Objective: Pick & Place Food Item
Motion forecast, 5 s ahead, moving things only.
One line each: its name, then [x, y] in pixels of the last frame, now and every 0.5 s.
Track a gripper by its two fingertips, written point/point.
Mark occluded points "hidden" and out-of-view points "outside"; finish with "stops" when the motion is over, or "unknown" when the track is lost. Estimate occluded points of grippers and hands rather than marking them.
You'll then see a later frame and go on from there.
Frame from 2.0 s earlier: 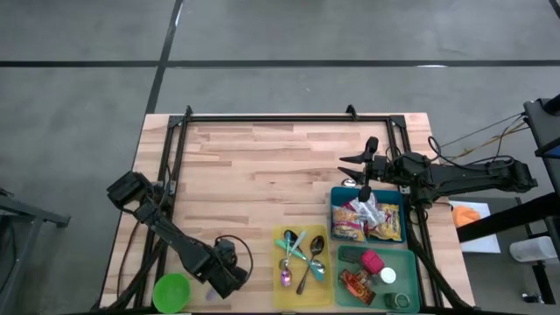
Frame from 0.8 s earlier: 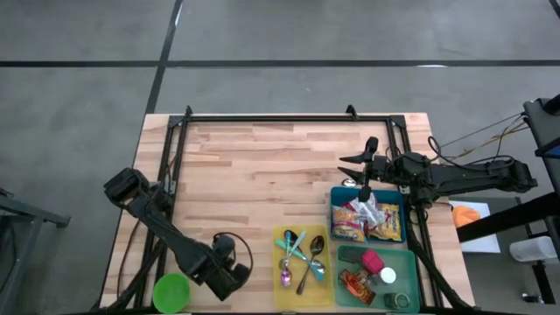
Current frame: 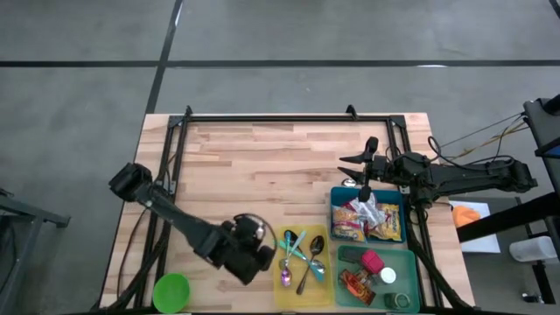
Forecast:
lavender-handled spoon: hidden hidden [284, 254] [288, 248] [293, 243] [300, 246] [311, 252] stops
robot's left gripper: [261, 240]/[261, 240] [286, 234]/[286, 234] [289, 246]/[289, 246] [294, 240]/[294, 240] [298, 234]/[298, 234] [297, 232]/[301, 235] [300, 232]/[304, 236] [309, 211]/[311, 217] [302, 195]/[302, 197] [267, 182]/[267, 182] [234, 185]/[234, 185]

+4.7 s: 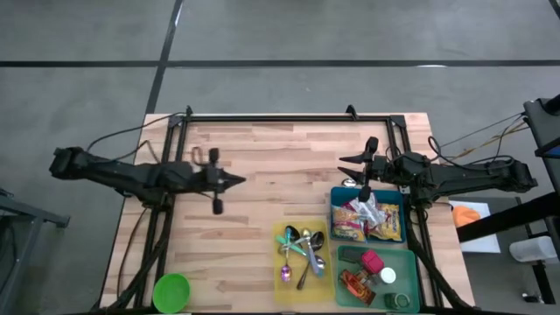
robot's left gripper: [247, 179]/[247, 179] [226, 186]/[226, 186] [218, 190]/[218, 190] [219, 192]/[219, 192] stops
robot's right gripper: [338, 167]/[339, 160] [338, 167]/[339, 160] [337, 167]/[339, 160] [337, 167]/[339, 160] [337, 167]/[339, 160] [338, 172]/[339, 164] [355, 168]/[356, 161] [362, 169]/[363, 162] [358, 171]/[360, 164] [354, 175]/[355, 169] [354, 175]/[355, 169]

